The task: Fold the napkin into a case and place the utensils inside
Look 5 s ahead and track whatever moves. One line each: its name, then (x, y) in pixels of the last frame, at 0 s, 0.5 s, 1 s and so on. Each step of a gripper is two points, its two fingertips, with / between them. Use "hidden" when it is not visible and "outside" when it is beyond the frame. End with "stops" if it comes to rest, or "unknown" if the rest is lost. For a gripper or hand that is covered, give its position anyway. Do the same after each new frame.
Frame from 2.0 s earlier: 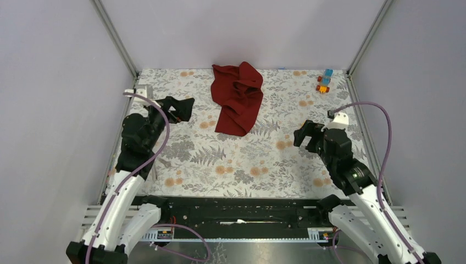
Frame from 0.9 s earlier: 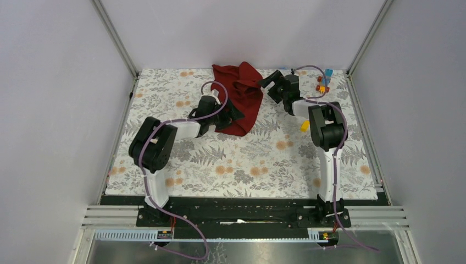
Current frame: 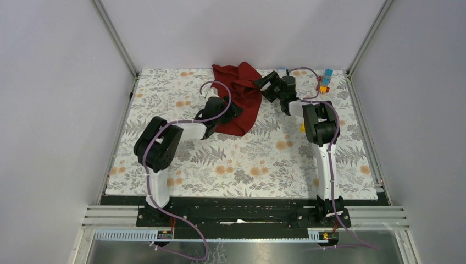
dark red napkin: (237, 97) (237, 97) (237, 97) (234, 95) (222, 88) (247, 139) (246, 139) (242, 125) (241, 125) (235, 130) (234, 138)
robot's left gripper: (233, 115)/(242, 109) (234, 111)/(244, 104) (232, 110)/(239, 105) (232, 100)/(232, 100) (197, 67)/(197, 67) (160, 98)/(160, 98) (192, 88)/(192, 88) (177, 103)/(189, 89) (222, 152)/(237, 146) (213, 169)/(228, 162) (199, 173)/(215, 164)
robot's right gripper: (254, 82)/(261, 91) (253, 82)/(262, 91) (251, 74)/(258, 81) (252, 82)/(252, 82) (274, 72)/(274, 72) (299, 109)/(299, 109) (270, 87)/(271, 87) (275, 103)/(292, 105) (270, 136)/(281, 139) (265, 147)/(277, 151) (264, 163)/(281, 167)

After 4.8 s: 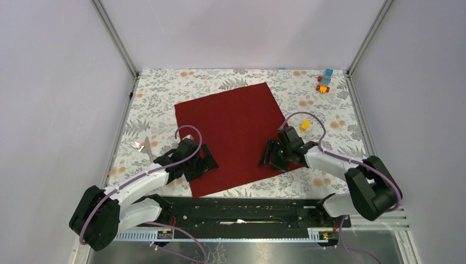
robot's left gripper: (201, 175)/(217, 166) (198, 168)/(215, 159) (190, 175)/(207, 165) (191, 174)/(206, 162) (191, 176)/(206, 164) (186, 191)/(201, 178) (183, 192)/(197, 178) (182, 192)/(197, 176) (185, 193)/(195, 182) (184, 194)/(191, 185) (190, 189)/(191, 188)
robot's right gripper: (260, 164)/(272, 168) (275, 154)/(293, 159) (284, 158)/(303, 166) (293, 164)/(301, 169) (294, 167)/(301, 171) (298, 170)/(298, 170) (295, 166)/(303, 170) (295, 165)/(296, 165) (297, 165)/(297, 165) stops

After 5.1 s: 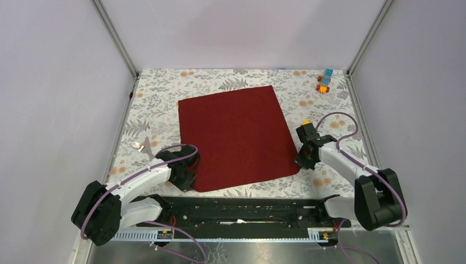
dark red napkin: (237, 139) (241, 136) (244, 145) (229, 146) (228, 145) (226, 151) (226, 154) stops
robot's left gripper: (190, 188)/(190, 188) (179, 130)/(179, 130) (166, 80)/(166, 80) (187, 94)/(187, 94) (191, 101)/(191, 101) (170, 147)/(170, 147) (166, 160)/(166, 160) (167, 170)/(167, 170) (167, 171)/(167, 171) stops
robot's right gripper: (300, 166)/(300, 166) (311, 131)/(311, 131) (336, 89)/(336, 89) (286, 100)/(286, 100) (280, 99)/(280, 99) (277, 150)/(277, 150) (277, 166)/(277, 166) (278, 174)/(278, 174) (278, 177)/(278, 177) stops

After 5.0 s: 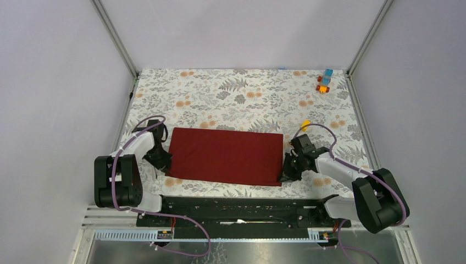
dark red napkin: (226, 156) (226, 157) (228, 156) (232, 155) (237, 155) (237, 152) (238, 152) (238, 152) (238, 152) (239, 152) (265, 152)
robot's left gripper: (166, 173)/(167, 172) (157, 161)/(171, 146) (177, 171)/(190, 156) (179, 157)/(192, 143) (177, 162)/(190, 148) (193, 132)/(203, 119) (188, 128)/(198, 115) (191, 113)/(205, 105) (204, 128)/(219, 124) (201, 128)/(216, 126) (202, 131)/(217, 129)
robot's right gripper: (278, 181)/(278, 181) (270, 163)/(282, 167) (269, 168)/(279, 173) (272, 161)/(286, 166) (275, 165)/(292, 171) (262, 125)/(273, 133) (281, 119)/(290, 128) (282, 137)/(297, 142) (284, 154)/(296, 156) (290, 155)/(290, 155) (321, 140)/(321, 140)

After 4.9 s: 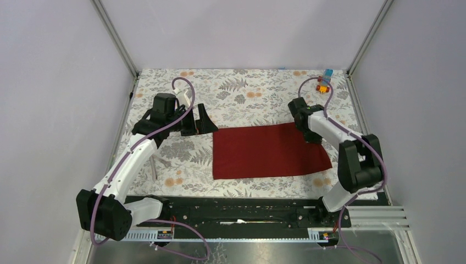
dark red napkin: (268, 152) (253, 152) (246, 155) (245, 154) (245, 154) (245, 153) (245, 153) (244, 153) (245, 152) (245, 142) (244, 135)
robot's left gripper: (202, 131)/(217, 128) (200, 133)/(216, 131) (197, 134)/(213, 132) (196, 134)/(212, 132) (193, 136)/(210, 134) (200, 148)/(214, 143) (199, 148)/(214, 144) (190, 145)/(206, 139) (207, 157)/(222, 152) (212, 148)/(227, 143) (206, 140)/(222, 133)
robot's right gripper: (321, 142)/(321, 142) (268, 141)/(268, 141) (229, 155)/(229, 155) (223, 155)/(223, 155) (214, 153)/(225, 152) (240, 153)/(251, 157) (234, 163)/(244, 167) (208, 164)/(220, 165) (266, 171)/(266, 171) (276, 138)/(276, 138) (246, 123)/(257, 122)

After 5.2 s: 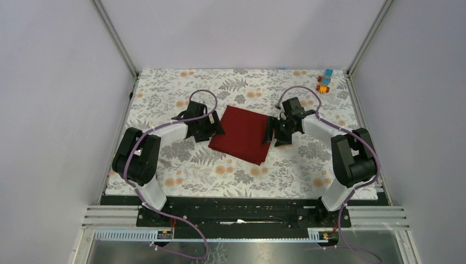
robot's left gripper: (210, 139)/(225, 133) (211, 158)/(227, 153) (220, 160)/(227, 157) (220, 162)/(226, 160) (223, 161)/(223, 161) (221, 159)/(221, 159) (218, 158)/(218, 158) (205, 161)/(214, 158) (219, 152)/(226, 150) (219, 158)/(229, 154) (213, 155)/(219, 153)
robot's right gripper: (262, 143)/(274, 145) (269, 154)/(279, 157) (272, 156)/(276, 158) (273, 157)/(275, 158) (274, 157)/(274, 158) (273, 157)/(274, 157) (271, 157)/(271, 157) (273, 155)/(281, 158) (263, 149)/(267, 152) (267, 155)/(272, 158) (270, 153)/(277, 156)

